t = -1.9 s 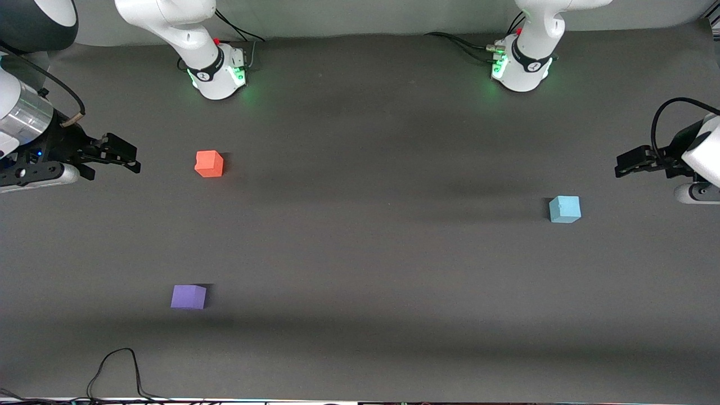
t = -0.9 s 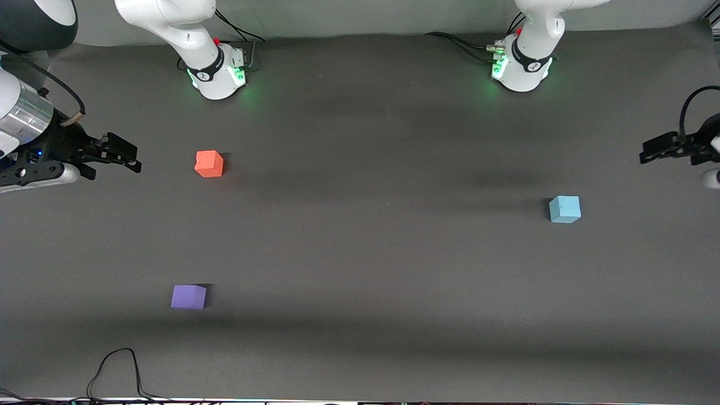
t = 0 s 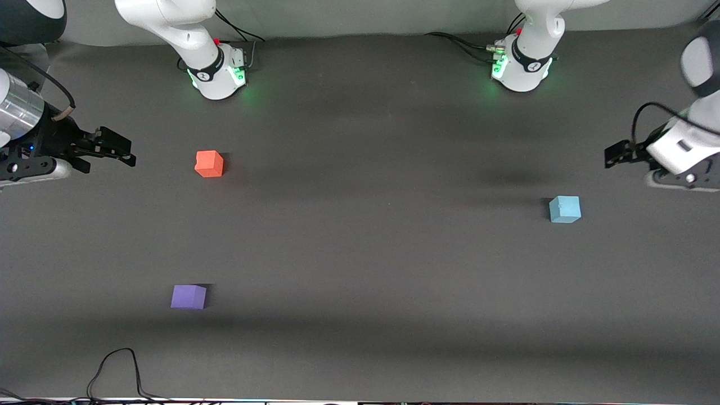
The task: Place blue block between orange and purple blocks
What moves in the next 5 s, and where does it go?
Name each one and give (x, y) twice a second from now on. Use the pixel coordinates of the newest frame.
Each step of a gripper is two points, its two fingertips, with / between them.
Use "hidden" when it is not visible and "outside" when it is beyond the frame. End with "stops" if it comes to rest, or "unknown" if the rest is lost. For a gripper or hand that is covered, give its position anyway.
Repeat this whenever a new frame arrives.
light blue block: (565, 209) (565, 209) (565, 209) (565, 209) (587, 208) (546, 197) (475, 197) (404, 197) (341, 197) stops
robot's left gripper: (610, 165)/(652, 168) (574, 193)/(609, 197) (557, 207)/(588, 211) (555, 208)/(574, 211) (579, 206)/(598, 208) (533, 195)/(556, 194) (387, 196)/(407, 193) (336, 191)/(352, 190) (330, 195)/(349, 194) (329, 201)/(360, 197) (428, 223)/(466, 217)

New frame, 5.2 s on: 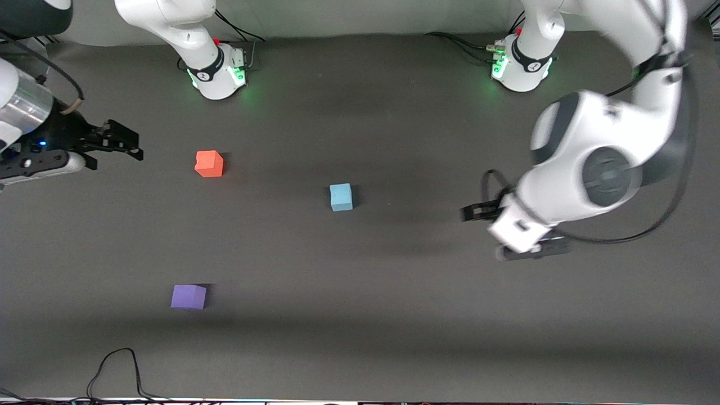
light blue block: (341, 197) (341, 197) (341, 197) (341, 197) (341, 197) (340, 198) (339, 200) (331, 192) (304, 175) (228, 180) (206, 183)
robot's left gripper: (472, 217)/(511, 212) (560, 188)/(602, 187) (597, 183)/(641, 183) (607, 172)/(653, 172) stops
robot's right gripper: (99, 165)/(141, 156) (204, 150)/(245, 141) (297, 145)/(335, 137) (321, 178)/(353, 172) (327, 198)/(356, 194) (327, 202)/(355, 198) (333, 203)/(349, 201) (321, 197)/(339, 195) (292, 177)/(314, 175) (206, 183)/(228, 179) (120, 174)/(142, 170)

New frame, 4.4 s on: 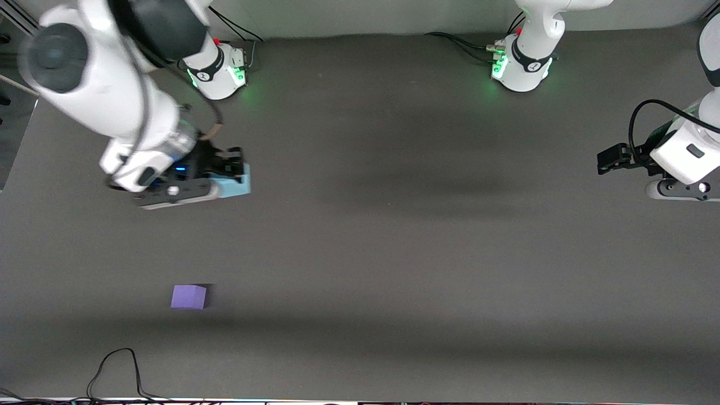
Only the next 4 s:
light blue block: (231, 180) (208, 183) (186, 185) (163, 188) (186, 207) (194, 215) (198, 221) stops
robot's right gripper: (216, 183)/(239, 179) (125, 174)/(147, 170) (112, 176)/(132, 173) (152, 194)/(169, 191) (177, 212)/(192, 210) (188, 223)/(203, 222) (181, 226)/(207, 224) (154, 213)/(185, 210) (104, 168)/(143, 159)

